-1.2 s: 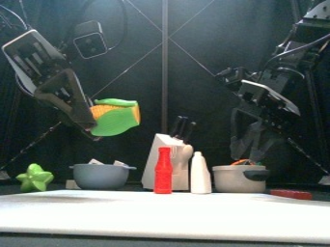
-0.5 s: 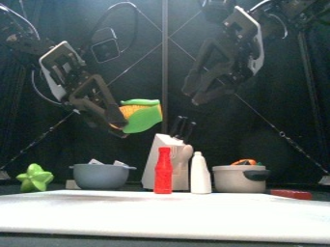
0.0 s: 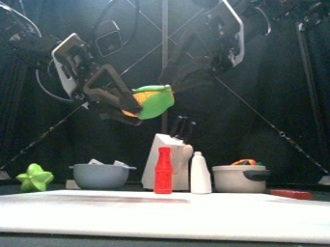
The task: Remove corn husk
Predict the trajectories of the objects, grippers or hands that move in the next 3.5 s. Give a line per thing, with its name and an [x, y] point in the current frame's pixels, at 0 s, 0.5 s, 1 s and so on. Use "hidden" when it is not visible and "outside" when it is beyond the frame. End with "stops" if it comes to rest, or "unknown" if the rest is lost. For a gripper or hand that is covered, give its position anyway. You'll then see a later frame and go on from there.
yellow and green toy corn cob: [150, 104] [154, 105] [157, 107] [157, 109] [158, 108] [159, 106] stops
green corn husk leaf: [151, 89] [156, 90] [160, 92] [160, 94] [160, 93] [162, 89] [166, 82] [172, 78]
robot's left gripper: [123, 102] [130, 103] stops
robot's right gripper: [180, 70] [171, 72] [168, 84] [168, 84] [169, 83] [170, 78] [173, 72] [178, 67]

